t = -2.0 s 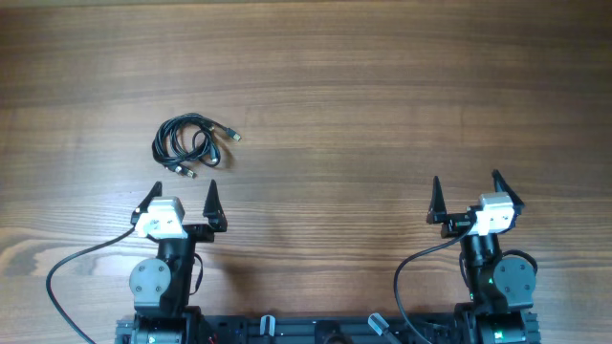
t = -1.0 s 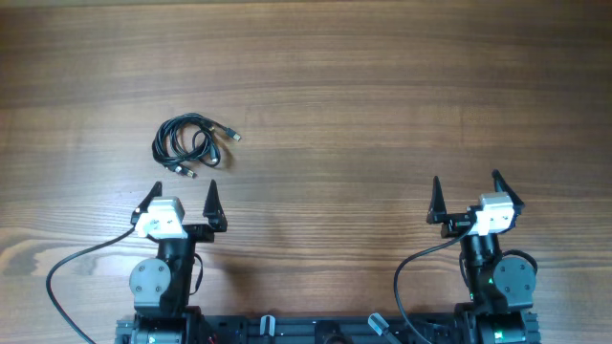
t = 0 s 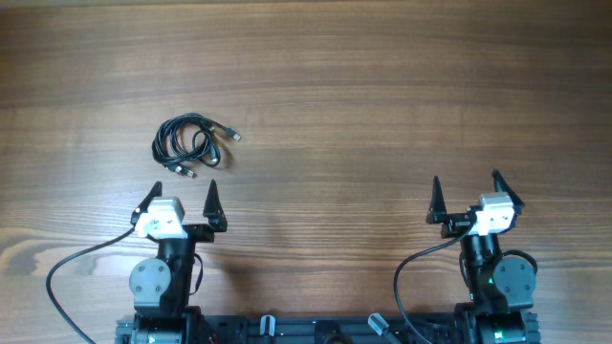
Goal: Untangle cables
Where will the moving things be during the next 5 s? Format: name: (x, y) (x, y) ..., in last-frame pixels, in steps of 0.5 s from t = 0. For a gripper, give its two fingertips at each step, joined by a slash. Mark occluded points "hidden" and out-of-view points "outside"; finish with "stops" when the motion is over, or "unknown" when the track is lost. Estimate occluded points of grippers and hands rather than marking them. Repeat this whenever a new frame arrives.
robot's left gripper: (162, 182)/(212, 181) (162, 182)/(212, 181) (162, 182)/(212, 181) (154, 180)/(207, 178) (145, 160)/(200, 156) (150, 147)/(202, 141) (140, 170)/(187, 152) (150, 173)/(194, 155) (149, 167)/(193, 149) (155, 173)/(196, 154) (149, 170)/(186, 146)

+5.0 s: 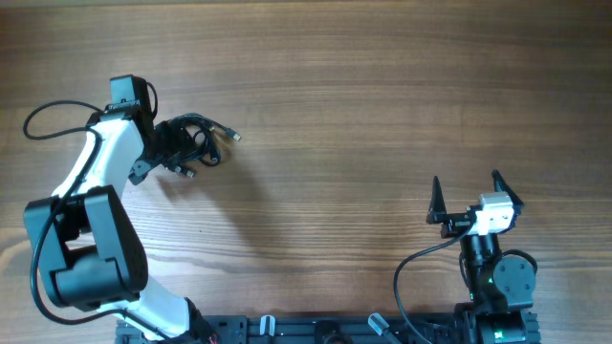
tangled black cables: (188, 143) (192, 146) (226, 145) (297, 151) (327, 167) (317, 163) (317, 161) (328, 162) (342, 164) (353, 167) (356, 173)
robot's left gripper: (149, 170)/(186, 146) (167, 168)/(181, 159) (201, 143)/(202, 143) (279, 139)/(279, 139) (306, 148)/(306, 148) (292, 149)/(292, 149) (291, 149)/(291, 149) (299, 149)/(300, 149) (325, 156)/(326, 156) (333, 159)/(333, 159) (346, 164)/(347, 164)
robot's right gripper: (436, 177)/(491, 171) (436, 177)/(491, 171) (436, 177)/(491, 171) (436, 177)/(491, 171) (436, 177)/(491, 171) (422, 180)/(458, 176) (379, 179)/(392, 182) (369, 175)/(374, 190) (366, 197)/(373, 201) (373, 197)/(378, 199) (376, 199)/(377, 199)

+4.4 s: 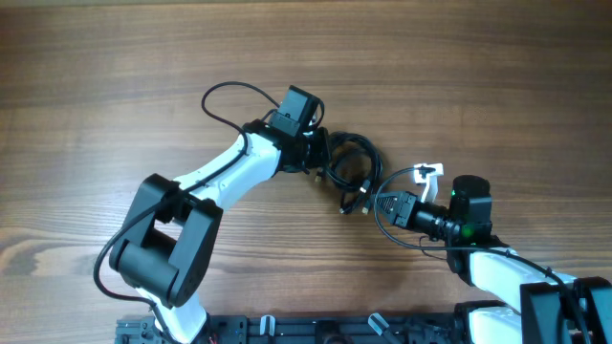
tangled black cables: (353, 165) (355, 172) (358, 179) (361, 182) (365, 179) (368, 174) stops
robot's left gripper: (327, 156)/(328, 156) (347, 164)/(347, 164) (336, 169)/(338, 169) (309, 170)/(337, 167) (332, 179)/(365, 191) (336, 166)/(365, 182) (337, 167)/(369, 199) (340, 171)/(370, 205) (332, 163)/(364, 196) (314, 148)/(349, 177) (312, 149)/(349, 175)
robot's right gripper: (371, 198)/(376, 200) (376, 198)/(376, 198) (379, 199)/(379, 200) (385, 201)/(386, 202) (382, 181)/(382, 182) (383, 179)/(383, 180) (383, 178)/(383, 179) (382, 178)/(382, 178) (380, 179)/(381, 179) (378, 185)/(378, 186) (375, 177)/(376, 182)

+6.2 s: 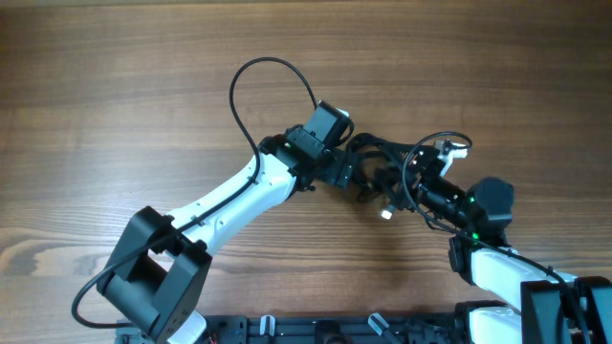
tangled black cables: (374, 166) (376, 169) (377, 171) (376, 170) (377, 169) (377, 169) (377, 169) (377, 169) (376, 172) (371, 170) (359, 166)
robot's left gripper: (304, 147)/(346, 165) (294, 141)/(337, 151) (294, 141)/(337, 151) (294, 141)/(337, 151) (294, 140)/(338, 150) (300, 144)/(343, 154) (303, 147)/(345, 157) (316, 148)/(358, 161) (334, 159)/(374, 174) (323, 152)/(363, 165) (286, 142)/(327, 145)
robot's right gripper: (384, 147)/(376, 171) (374, 171)/(374, 197) (368, 191)/(374, 216) (369, 182)/(377, 203) (386, 182)/(412, 204) (386, 197)/(408, 212) (380, 199)/(396, 211) (387, 204)/(388, 204) (387, 204)/(387, 205) (380, 212)/(380, 212) (388, 224)/(388, 224)

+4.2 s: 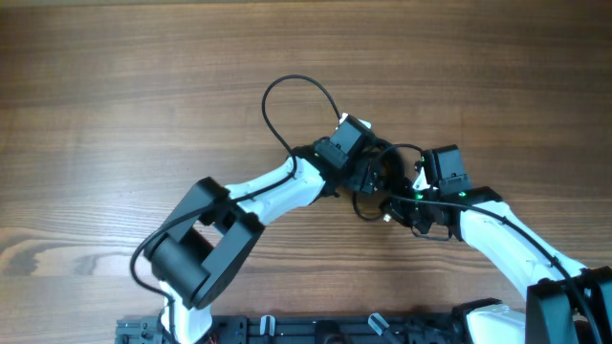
tangled black cables: (376, 174) (367, 167) (354, 165) (371, 163) (382, 161) (383, 161) (383, 161) (383, 161) (381, 161) (375, 161) (368, 157)
robot's left gripper: (334, 159)/(373, 174) (305, 145)/(346, 154) (286, 142)/(327, 145) (293, 141)/(331, 144) (298, 111)/(313, 112) (306, 127)/(341, 129) (336, 150)/(371, 156) (335, 150)/(369, 155) (326, 146)/(357, 151) (320, 150)/(345, 155) (334, 146)/(335, 146)
robot's right gripper: (382, 207)/(382, 207) (381, 218)/(381, 218) (401, 228)/(402, 228) (423, 219)/(424, 220) (420, 198)/(425, 202) (387, 187)/(417, 211) (388, 188)/(416, 210) (389, 188)/(416, 210) (388, 188)/(415, 210) (387, 187)/(415, 210) (384, 184)/(417, 210)

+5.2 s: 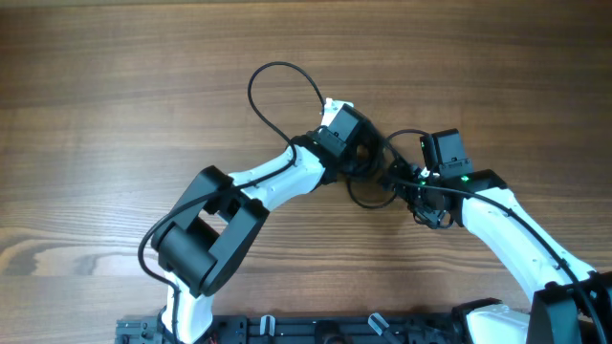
tangled black cables: (364, 155) (369, 148) (366, 139) (355, 134) (332, 129) (324, 147) (319, 161) (341, 158) (345, 147) (324, 134) (317, 141)
robot's left gripper: (335, 145)/(336, 145) (339, 130)/(339, 130) (340, 117)/(340, 117) (327, 108)/(327, 108) (283, 81)/(283, 81) (297, 106)/(297, 106) (317, 124)/(317, 124) (346, 131)/(346, 131) (328, 120)/(328, 120) (293, 100)/(293, 100) (292, 109)/(292, 109)
robot's right gripper: (380, 180)/(413, 207) (377, 184)/(397, 202) (392, 175)/(405, 188) (413, 189)/(416, 193) (418, 186)/(424, 192) (378, 153)/(407, 176) (350, 143)/(381, 154) (357, 149)/(389, 163) (388, 161)/(421, 189) (386, 163)/(418, 191) (343, 131)/(368, 139)

